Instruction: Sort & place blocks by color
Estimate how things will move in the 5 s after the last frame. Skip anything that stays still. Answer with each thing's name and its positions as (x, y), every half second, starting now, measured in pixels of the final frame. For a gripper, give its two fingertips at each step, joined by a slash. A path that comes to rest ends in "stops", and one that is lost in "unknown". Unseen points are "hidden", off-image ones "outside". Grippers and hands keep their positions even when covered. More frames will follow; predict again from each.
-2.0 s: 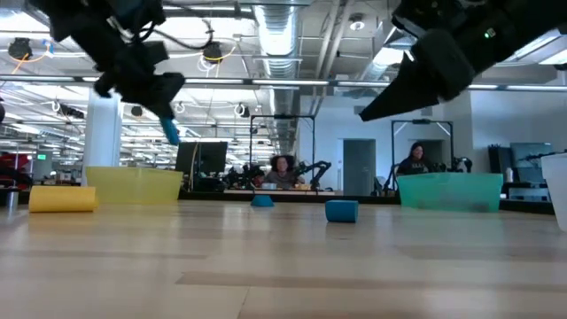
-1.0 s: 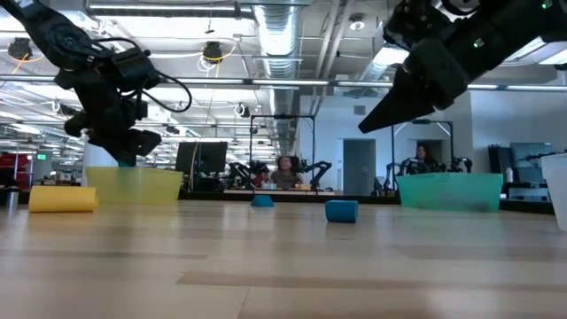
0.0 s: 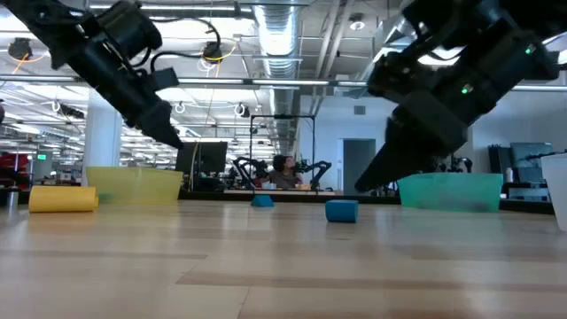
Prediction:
blue cylinder block: (341, 211) (341, 211) (337, 203) (303, 155) (280, 114) (283, 115) (285, 116) (266, 116) (203, 115) (149, 134) hidden
robot's left gripper: (179, 144)/(182, 147) (195, 130)/(195, 130) (200, 127)/(201, 126) (208, 131)/(213, 119) (266, 126)/(270, 102) (298, 122)/(299, 93) (296, 122)/(297, 115) (282, 131)/(283, 124) (216, 121)/(219, 119) (145, 140)/(151, 141) (128, 160)/(138, 165)
robot's right gripper: (355, 188)/(359, 187) (332, 217)/(341, 216) (336, 218)/(341, 217) (294, 161)/(299, 153) (270, 122)/(278, 113) (273, 121)/(279, 110) (278, 126)/(283, 113) (309, 130)/(322, 114) (320, 145)/(330, 133) (320, 158)/(328, 150) (311, 158)/(319, 149)

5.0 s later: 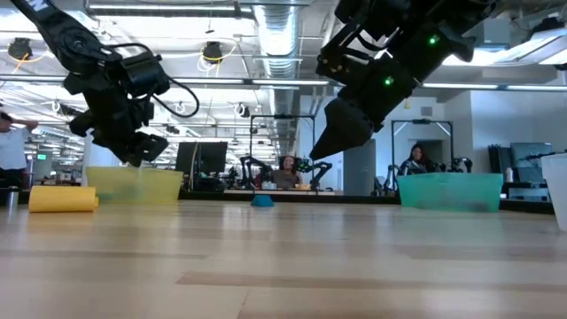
robot's left gripper: (127, 161)/(138, 165) (151, 138)/(161, 140) (168, 111)/(176, 109) (168, 112)/(176, 110) (169, 108)/(177, 106) (168, 103)/(176, 101) (168, 103)/(176, 101) (206, 123)/(211, 121) (237, 133)/(243, 129) (268, 161)/(268, 162) (268, 172)/(260, 179)
robot's right gripper: (310, 158)/(319, 150) (282, 140)/(294, 140) (268, 123)/(280, 130) (249, 174)/(266, 178) (247, 191)/(265, 191) (262, 202)/(272, 198) (279, 199)/(280, 198) (281, 163)/(281, 163) (342, 145)/(341, 146) (373, 168)/(372, 169) (373, 175)/(372, 176)

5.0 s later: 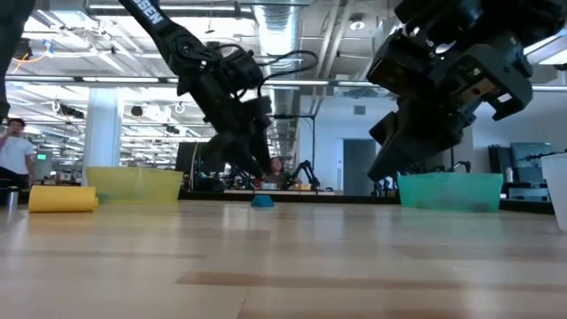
blue wedge block: (262, 201) (265, 201) (265, 201) (259, 201) (253, 201) (245, 201) (236, 200) (232, 200) (232, 200) (231, 200) (220, 195)
robot's left gripper: (268, 172)/(260, 179) (265, 191)/(258, 196) (270, 183)/(261, 187) (278, 188)/(273, 192) (265, 204)/(263, 207) (248, 197)/(250, 198) (238, 183)/(230, 186) (244, 185)/(223, 189) (245, 191)/(213, 195) (244, 200)/(215, 205) (237, 203)/(223, 206)

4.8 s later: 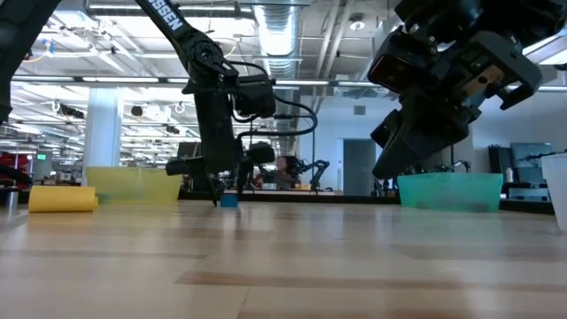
blue wedge block: (229, 200) (205, 188) (180, 175) (156, 163) hidden hidden hidden hidden hidden hidden hidden
robot's left gripper: (238, 202)/(217, 205) (229, 197)/(219, 201) (204, 145)/(203, 149) (152, 163)/(155, 166) (145, 165)/(151, 169) (163, 155)/(170, 159) (155, 120)/(165, 123) (118, 151)/(125, 150) (81, 163)/(89, 159) (26, 192)/(30, 195) (42, 190)/(46, 193)
robot's right gripper: (379, 172)/(377, 173) (376, 168)/(375, 169) (370, 162)/(369, 164) (366, 156)/(365, 157) (362, 153)/(361, 154) (331, 130)/(331, 132) (238, 117)/(239, 124) (167, 123)/(174, 128) (116, 157)/(125, 158) (77, 178)/(97, 176) (79, 201)/(97, 198)

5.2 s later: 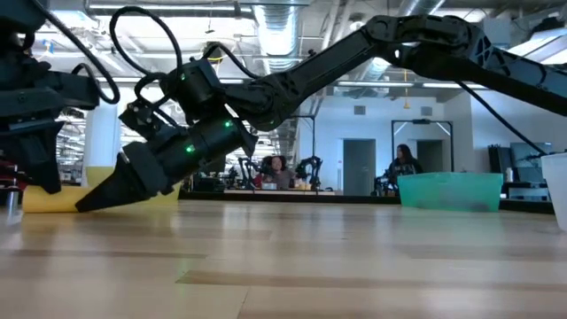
yellow cylinder block: (57, 199) (56, 199) (57, 199) (97, 199) (217, 159) (356, 110) (467, 70) hidden hidden hidden hidden
robot's left gripper: (53, 189)/(56, 190) (71, 185)/(72, 183) (73, 184)/(76, 182) (90, 146)/(91, 146) (111, 135)/(112, 136) (187, 87)/(199, 84) (225, 62)/(235, 58) (235, 64)/(244, 57) (227, 75)/(238, 69) (207, 105)/(217, 103) (158, 129)/(168, 131)
robot's right gripper: (78, 202)/(93, 200) (66, 201)/(84, 201) (58, 204)/(77, 203) (104, 213)/(114, 215) (175, 163)/(187, 163) (323, 142)/(329, 145) (510, 58)/(510, 70) outside outside (524, 77)/(525, 85) (350, 96)/(358, 103)

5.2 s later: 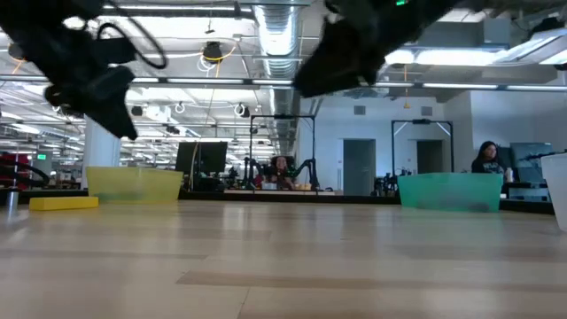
yellow flat bar block: (64, 203) (64, 203) (70, 203) (119, 162) (173, 125) (202, 112) (274, 106) (373, 102) hidden hidden hidden
robot's left gripper: (125, 134)/(136, 137) (86, 185)/(101, 183) (68, 207)/(82, 208) (146, 160)/(147, 161) (193, 125)/(191, 135) (218, 93)/(218, 104) (229, 91)/(231, 100) (269, 154)/(271, 161) (300, 114)/(307, 116) (301, 113)/(307, 115) (297, 128)/(299, 132)
robot's right gripper: (296, 88)/(306, 96) (209, 113)/(221, 123) (215, 118)/(225, 125) (200, 91)/(212, 115) (194, 81)/(210, 109) (200, 93)/(215, 117) (232, 103)/(234, 108) (495, 69)/(492, 74) outside outside (542, 72)/(529, 89)

